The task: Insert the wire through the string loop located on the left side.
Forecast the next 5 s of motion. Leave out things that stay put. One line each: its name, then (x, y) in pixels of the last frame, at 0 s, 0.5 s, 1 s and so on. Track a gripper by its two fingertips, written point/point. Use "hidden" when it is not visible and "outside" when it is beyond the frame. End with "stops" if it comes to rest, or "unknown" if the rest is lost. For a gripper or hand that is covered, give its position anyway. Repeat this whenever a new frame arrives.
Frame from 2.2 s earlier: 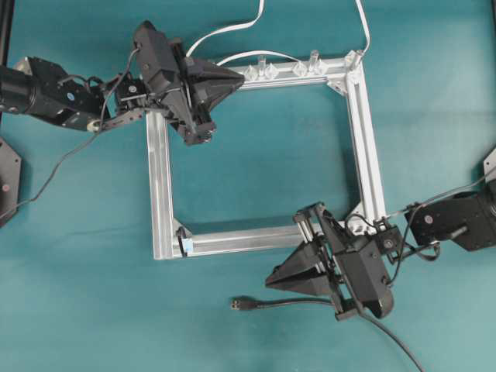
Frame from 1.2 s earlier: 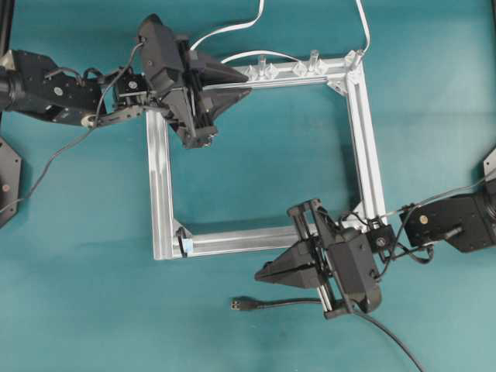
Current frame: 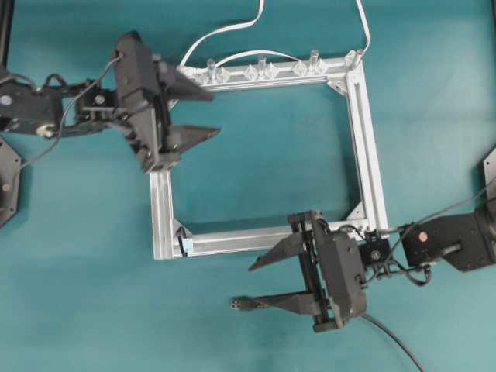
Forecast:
black USB cable: (329, 305) (329, 305) (329, 305) (329, 305) (329, 305) (331, 304) (336, 304) (342, 304) (352, 294) (365, 274) (369, 264)
robot's left gripper: (195, 87)/(203, 131) (157, 139)/(157, 184) (126, 163)/(123, 208) (121, 198)/(114, 245) (124, 198)/(117, 250) stops
robot's right gripper: (241, 300)/(234, 261) (240, 308)/(234, 270) (228, 309)/(226, 271) (233, 313)/(231, 277) (232, 318)/(231, 283) (235, 316)/(234, 290) (244, 316)/(243, 301) (245, 317)/(243, 302) (242, 319)/(240, 303) (244, 283)/(242, 267) (244, 275)/(242, 259)

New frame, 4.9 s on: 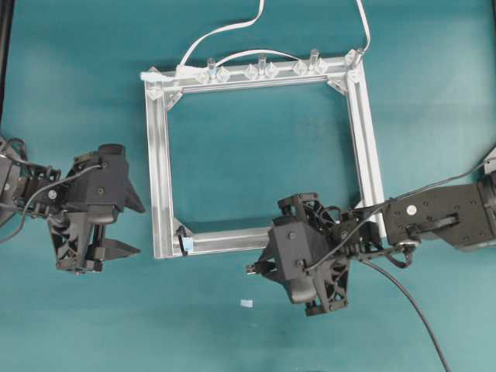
black USB cable: (369, 266) (370, 255) (372, 250) (368, 251) (364, 252) (351, 251) (333, 249) (318, 247) (312, 247) stops
robot's right gripper: (244, 275)/(242, 259) (239, 255)/(238, 240) (242, 247)/(241, 232) (241, 248)/(240, 233) (236, 248)/(235, 233) (209, 246)/(208, 231) (192, 242)/(191, 226) (172, 245)/(172, 229) (165, 246)/(165, 230) stops

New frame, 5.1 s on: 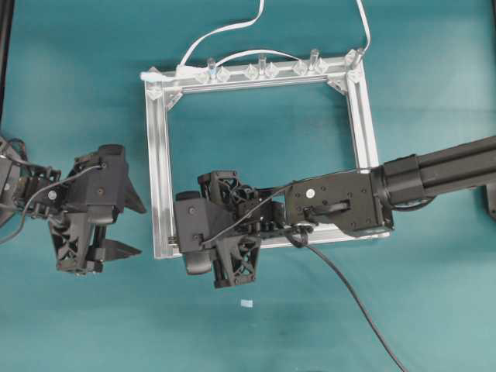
black USB cable: (308, 247) (308, 247) (307, 247) (307, 248) (307, 248) (305, 248) (304, 248) (299, 250) (293, 253) (293, 262) (296, 275)
robot's left gripper: (125, 198)/(118, 251) (132, 203)/(123, 257) (154, 211)/(148, 261) (161, 212)/(155, 262) (159, 225)/(157, 245) (156, 229)/(155, 241) (156, 229)/(155, 242) (157, 229)/(156, 242) (154, 230)/(153, 242) (133, 233)/(132, 245) (91, 221)/(91, 233)
robot's right gripper: (161, 246)/(161, 230) (162, 246)/(161, 230) (162, 246)/(161, 230) (162, 246)/(161, 230) (162, 246)/(161, 231) (161, 246)/(160, 231) (159, 251)/(158, 227) (160, 265)/(159, 214) (180, 270)/(178, 220) (200, 267)/(197, 217) (204, 267)/(201, 217)

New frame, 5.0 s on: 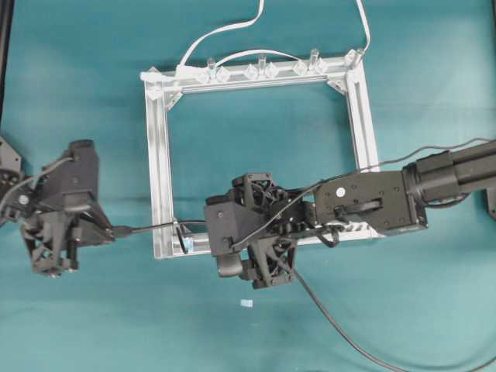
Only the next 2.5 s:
black USB cable: (296, 274) (284, 298) (281, 299) (278, 301) (281, 306) (285, 311)
robot's left gripper: (92, 221)/(92, 234) (60, 218)/(59, 230) (48, 225)/(45, 237) (48, 217)/(44, 249) (48, 217)/(44, 248) (53, 198)/(47, 232)
robot's right gripper: (204, 267)/(201, 217) (220, 269)/(216, 218) (228, 270)/(225, 219) (229, 273)/(225, 223) (229, 273)/(225, 223) (221, 250)/(220, 198)

